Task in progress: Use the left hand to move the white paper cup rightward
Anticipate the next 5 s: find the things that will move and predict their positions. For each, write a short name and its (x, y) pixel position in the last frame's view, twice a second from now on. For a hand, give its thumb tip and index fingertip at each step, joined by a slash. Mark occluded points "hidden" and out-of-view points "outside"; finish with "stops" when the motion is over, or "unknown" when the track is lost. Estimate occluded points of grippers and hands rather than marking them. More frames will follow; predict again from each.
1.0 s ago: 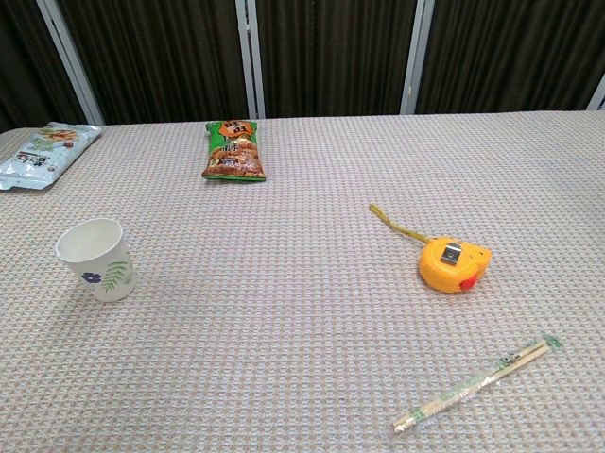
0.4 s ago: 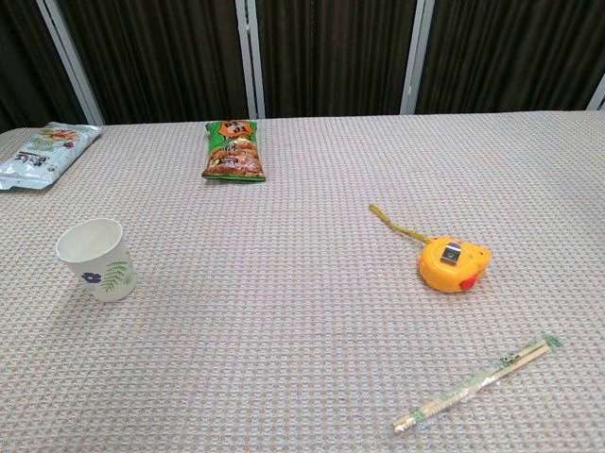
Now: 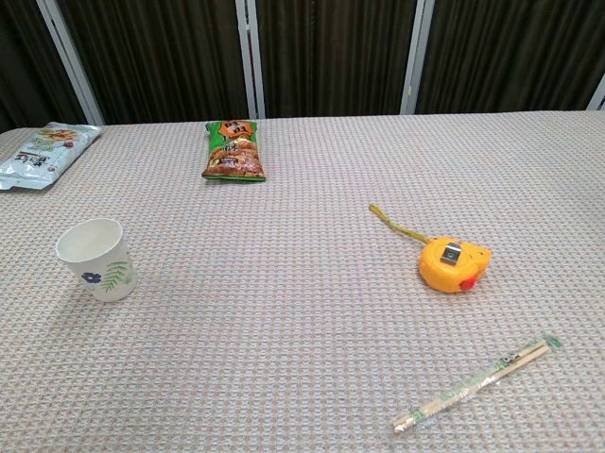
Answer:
white paper cup: (98, 260) (98, 260) (98, 260) (97, 261) (162, 245) (163, 255) (147, 260) (147, 260) (174, 251) (225, 261) (197, 269)
left robot hand: outside (0, 236)/(41, 163) (64, 276)/(115, 203) (93, 274)/(112, 227) (154, 254)/(161, 209) (153, 277)/(174, 226) (132, 280)/(159, 213) (149, 294)/(171, 243) (189, 277)/(191, 230) (247, 279)/(237, 230) (206, 292)/(199, 230)

